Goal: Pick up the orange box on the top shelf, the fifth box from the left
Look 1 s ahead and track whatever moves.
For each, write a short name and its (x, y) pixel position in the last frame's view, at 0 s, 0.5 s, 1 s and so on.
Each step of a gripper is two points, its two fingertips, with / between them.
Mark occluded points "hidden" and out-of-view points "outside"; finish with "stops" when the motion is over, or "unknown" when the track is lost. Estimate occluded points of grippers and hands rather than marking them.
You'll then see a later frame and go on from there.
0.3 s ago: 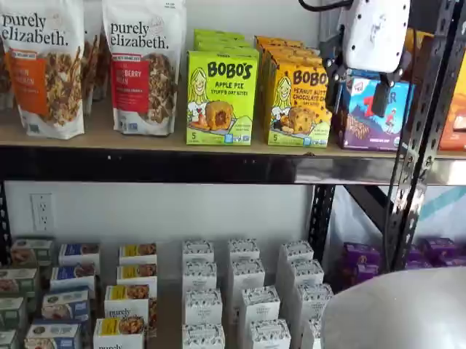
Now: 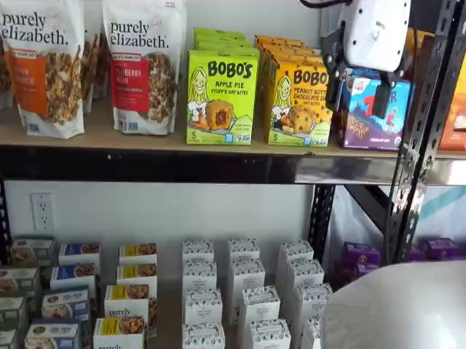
white gripper with black fingers: (331, 110)/(379, 116) (326, 108)/(372, 114) (315, 98)/(359, 104)

